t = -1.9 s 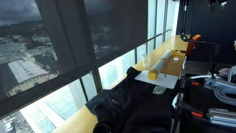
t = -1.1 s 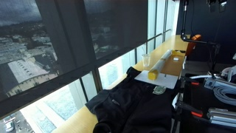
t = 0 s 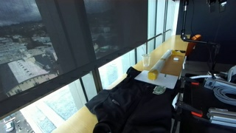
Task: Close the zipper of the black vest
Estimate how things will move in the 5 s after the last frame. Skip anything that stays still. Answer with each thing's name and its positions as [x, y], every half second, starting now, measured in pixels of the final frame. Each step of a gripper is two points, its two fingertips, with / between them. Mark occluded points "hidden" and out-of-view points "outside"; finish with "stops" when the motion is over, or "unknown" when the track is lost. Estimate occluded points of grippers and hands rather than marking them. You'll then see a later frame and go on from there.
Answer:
gripper: [213, 11]/[222, 11] [213, 11]/[222, 11] [213, 11]/[222, 11] [213, 11]/[222, 11] [213, 11]/[222, 11] [212, 12]/[221, 13] [191, 24]/[196, 27] [171, 39]/[173, 44] [160, 51]/[160, 58] [155, 62]/[154, 69] [151, 70]/[149, 77]

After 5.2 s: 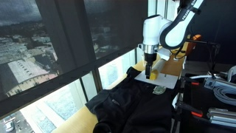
small zipper pull: [147, 86] [147, 86] [147, 86] [147, 86] [147, 86] [147, 86] [147, 86] [147, 86] [146, 87] [143, 92] [138, 100]
gripper: [150, 71]/[148, 78] [149, 74]/[147, 82] [149, 77]/[146, 85] [148, 79]/[145, 86] [148, 80]/[145, 88] [148, 81]/[146, 88] [148, 83]/[146, 87] [147, 85]/[147, 85] [146, 85]/[146, 86] [144, 93]/[144, 94] [140, 101]/[140, 102]

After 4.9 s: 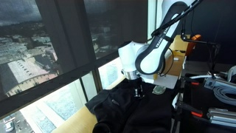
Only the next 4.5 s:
small zipper pull: [140, 98] [135, 107] [130, 115] [126, 120] hidden hidden hidden hidden hidden hidden
gripper: [141, 99]/[141, 100] [137, 106]/[137, 107] [132, 111]/[132, 112] [127, 120]/[127, 121] [121, 129]/[121, 131] outside outside outside outside [114, 109]/[115, 127]

